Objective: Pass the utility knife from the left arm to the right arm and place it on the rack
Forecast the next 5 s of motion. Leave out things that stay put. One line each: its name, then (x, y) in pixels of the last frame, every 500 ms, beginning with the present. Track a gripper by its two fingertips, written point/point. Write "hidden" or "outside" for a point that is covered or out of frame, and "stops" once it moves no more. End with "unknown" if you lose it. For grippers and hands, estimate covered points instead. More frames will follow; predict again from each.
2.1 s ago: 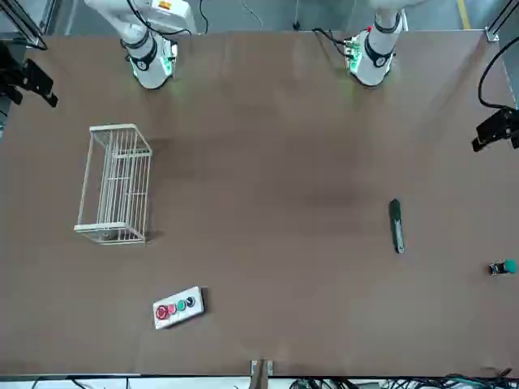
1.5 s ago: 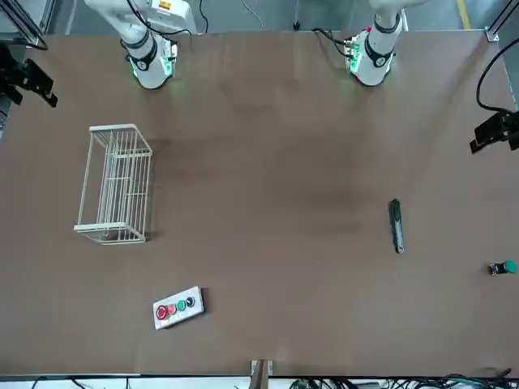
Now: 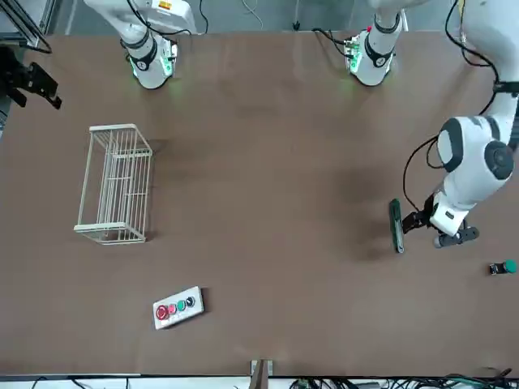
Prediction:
green utility knife: (397, 226) (397, 226) (397, 226) (397, 226) (398, 227) (399, 229) (385, 229) (357, 225) (316, 210) (285, 189) (261, 165)
left gripper: (24, 106)/(59, 109) (25, 107)/(61, 110) (28, 108)/(63, 110) (33, 110)/(69, 111) (37, 111)/(73, 111) (39, 112)/(75, 112) (40, 115)/(76, 110) (48, 123)/(85, 108) (102, 139)/(132, 110) (164, 150)/(185, 115) (208, 155)/(225, 118)
right gripper: (403, 232)/(438, 235) (397, 241)/(425, 243) (394, 242)/(412, 242) (395, 239)/(406, 239) (396, 241)/(406, 239) (398, 243)/(408, 240) (388, 245)/(397, 240) (364, 243)/(372, 236) (326, 225)/(333, 217) (300, 202)/(304, 192) (278, 175)/(280, 165)

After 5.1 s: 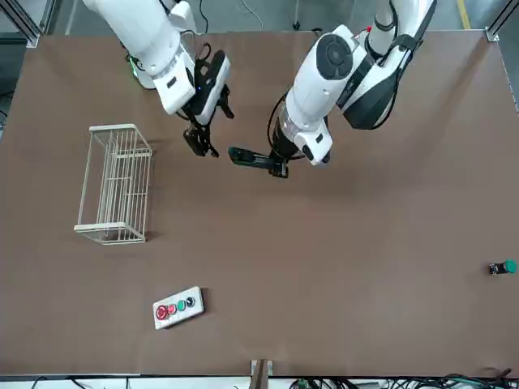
green utility knife: (256, 160) (254, 147) (256, 145) (258, 146) (259, 146) (259, 144) (259, 143) (259, 147) (259, 148) (236, 149) (178, 158)
left gripper: (217, 156)/(233, 118) (227, 168)/(241, 130) (234, 165)/(247, 128) (237, 157)/(250, 121) (240, 156)/(251, 120) (242, 154)/(251, 129) (242, 152)/(249, 135) (244, 150)/(251, 136) (244, 149)/(251, 136) (223, 147)/(232, 135) (167, 149)/(176, 141)
right gripper: (273, 170)/(276, 160) (270, 157)/(273, 146) (273, 155)/(275, 144) (274, 156)/(277, 146) (274, 156)/(277, 146) (274, 155)/(277, 144) (275, 154)/(277, 143) (280, 165)/(277, 142) (282, 174)/(283, 138) (325, 188)/(326, 145) (372, 201)/(379, 161)

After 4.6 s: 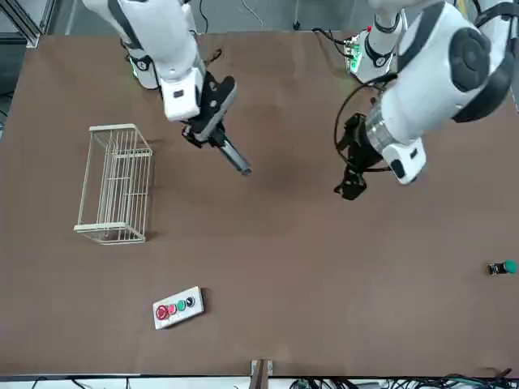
green utility knife: (228, 151) (166, 159) (117, 166) (100, 172) (102, 177) (106, 179) (109, 182) (110, 183) (111, 183) (117, 178) (121, 174)
left gripper: (216, 147)/(225, 136) (154, 150)/(164, 142) (105, 153)/(117, 147) (89, 159)/(101, 153) (91, 164)/(103, 158) (95, 166)/(107, 161) (100, 169)/(110, 164) (100, 170)/(111, 165) (100, 171)/(113, 164) (99, 171)/(117, 158) (92, 167)/(118, 153)
right gripper: (335, 191)/(337, 148) (382, 204)/(389, 164) (412, 193)/(424, 168) (431, 169)/(446, 158) (440, 151)/(461, 144) (443, 137)/(473, 131) (446, 122)/(485, 118) (447, 126)/(486, 121) stops

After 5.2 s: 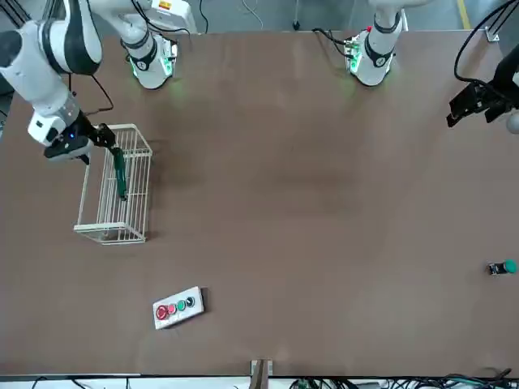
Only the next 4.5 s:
left gripper: (88, 165)/(116, 152) (62, 130)/(92, 125) (32, 105)/(65, 102) (27, 98)/(61, 96) (25, 94)/(59, 92) (25, 93)/(58, 91) (24, 91)/(58, 90) (25, 91)/(59, 89) (23, 90)/(58, 88) (13, 117)/(51, 114)

